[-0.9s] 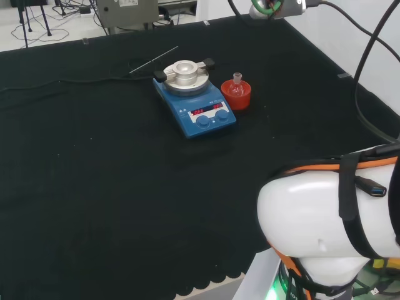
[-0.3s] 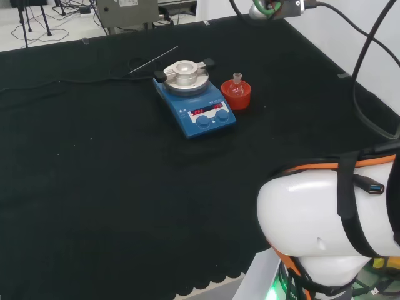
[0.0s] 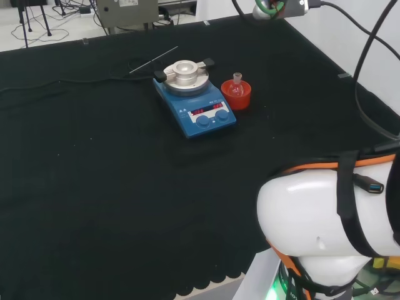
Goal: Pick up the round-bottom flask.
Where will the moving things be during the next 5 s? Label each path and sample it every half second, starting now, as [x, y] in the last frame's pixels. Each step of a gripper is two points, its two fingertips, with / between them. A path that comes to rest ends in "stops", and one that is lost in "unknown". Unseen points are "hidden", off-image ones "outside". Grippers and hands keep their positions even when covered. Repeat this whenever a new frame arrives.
robot gripper: outside outside outside [224, 11]/[223, 4] [236, 25]/[235, 17] [237, 31]/[237, 23] [237, 49]/[238, 40] [237, 66]/[238, 57] [237, 81]/[239, 72] [235, 86]/[239, 76] [232, 88]/[238, 77]

